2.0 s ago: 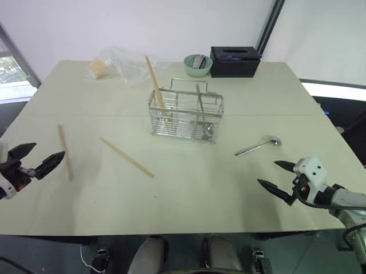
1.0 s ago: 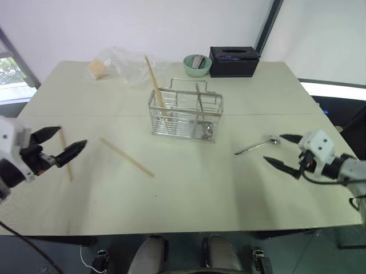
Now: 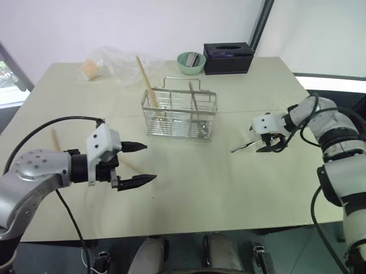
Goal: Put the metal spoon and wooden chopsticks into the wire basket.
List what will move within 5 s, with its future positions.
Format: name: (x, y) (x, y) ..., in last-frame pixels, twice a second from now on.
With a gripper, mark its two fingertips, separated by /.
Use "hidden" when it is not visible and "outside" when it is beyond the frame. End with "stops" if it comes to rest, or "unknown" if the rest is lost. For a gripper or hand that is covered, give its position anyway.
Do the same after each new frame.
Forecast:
metal spoon: (259, 146) (259, 146) (250, 148) (222, 106) (203, 68) (198, 96) (200, 111) (202, 112) stops
left gripper: (148, 147)/(157, 176) (146, 140)/(158, 169) (147, 133)/(160, 162) (145, 122)/(158, 149) (146, 116)/(158, 143) (136, 106)/(152, 131) (103, 104)/(122, 119) (57, 130)/(73, 127) (55, 144)/(74, 138) (58, 146)/(69, 140) (61, 143)/(65, 141)
right gripper: (250, 130)/(256, 151) (256, 139)/(259, 146) (250, 145)/(249, 149) (222, 111)/(221, 114) (203, 74)/(201, 77) (204, 74)/(194, 84) (209, 73)/(197, 92) (207, 111)/(202, 141) (206, 127)/(202, 160) (213, 124)/(205, 154) (214, 125)/(207, 156)

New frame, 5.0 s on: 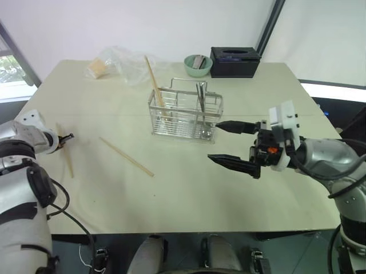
wooden chopstick: (65, 151) (76, 36) (147, 42) (165, 67) (158, 84) (157, 88) stops
wooden chopstick: (126, 157) (126, 157) (126, 157) (126, 157) (126, 157) (126, 157) (126, 157) (126, 157) (123, 156) (103, 57) (152, 40)
left gripper: (61, 143)/(65, 141) (60, 14)/(65, 15) (145, 31)/(149, 31) (164, 60)/(168, 60) (153, 57)/(172, 59) (92, 56)/(111, 56) (97, 121)/(116, 115) (110, 147)/(123, 139) (112, 144)/(117, 142) (79, 27)/(85, 29) (144, 10)/(148, 10)
right gripper: (214, 125)/(207, 156) (224, 116)/(215, 147) (226, 118)/(215, 147) (230, 116)/(217, 144) (229, 112)/(215, 140) (224, 113)/(212, 141) (219, 115)/(208, 143) (219, 122)/(207, 150) (220, 126)/(208, 153) (223, 120)/(212, 148) (231, 116)/(218, 143)

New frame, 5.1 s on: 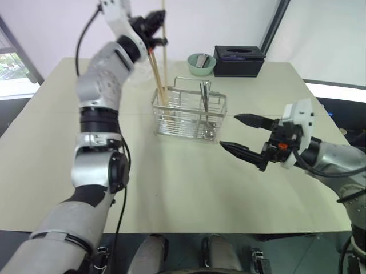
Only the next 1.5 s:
wooden chopstick: (165, 41) (174, 63) (178, 75) (182, 87)
left gripper: (161, 11)/(166, 11) (147, 37)/(156, 44) (119, 57)/(133, 73) (90, 77)/(110, 101)
right gripper: (233, 116)/(219, 142) (241, 111)/(226, 136) (249, 106)/(233, 130) (257, 102)/(241, 124)

